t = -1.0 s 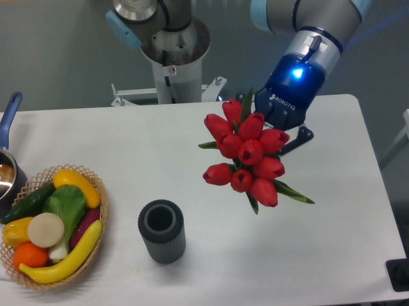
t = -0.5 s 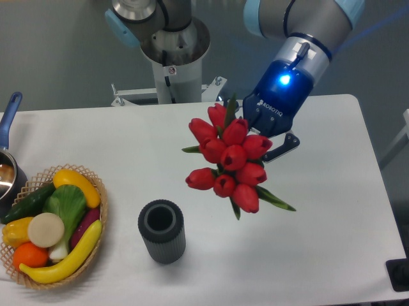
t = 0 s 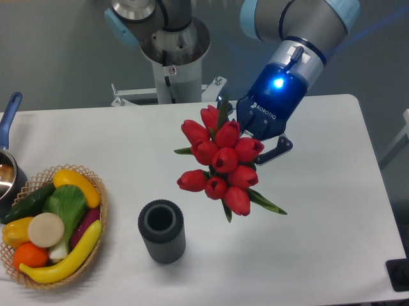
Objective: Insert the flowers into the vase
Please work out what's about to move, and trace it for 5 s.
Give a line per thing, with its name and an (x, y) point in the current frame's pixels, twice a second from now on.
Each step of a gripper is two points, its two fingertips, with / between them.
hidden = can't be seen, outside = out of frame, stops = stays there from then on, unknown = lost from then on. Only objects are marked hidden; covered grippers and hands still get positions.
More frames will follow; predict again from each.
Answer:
red tulip bouquet: (224, 162) (214, 169) (197, 163) (173, 152) (144, 163) (132, 170) (138, 187) (152, 203) (160, 210) (158, 215) (154, 216)
gripper: (229, 179)/(215, 169) (220, 184)/(207, 174) (207, 189)/(193, 178) (177, 172)/(165, 159) (146, 189)/(137, 175) (131, 192)/(123, 178) (134, 202)/(126, 187) (150, 220)/(142, 206) (161, 225)/(153, 211) (160, 230)/(151, 216) (172, 239)/(150, 205)

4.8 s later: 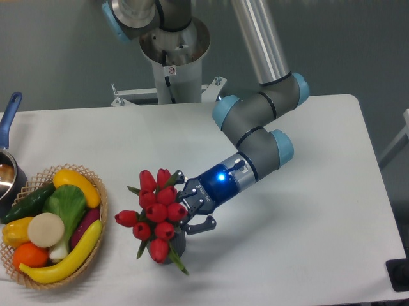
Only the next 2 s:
gripper: (165, 235)/(150, 212) (174, 239)/(151, 204) (187, 225)/(162, 194) (241, 183)/(210, 162) (295, 134)/(259, 121)

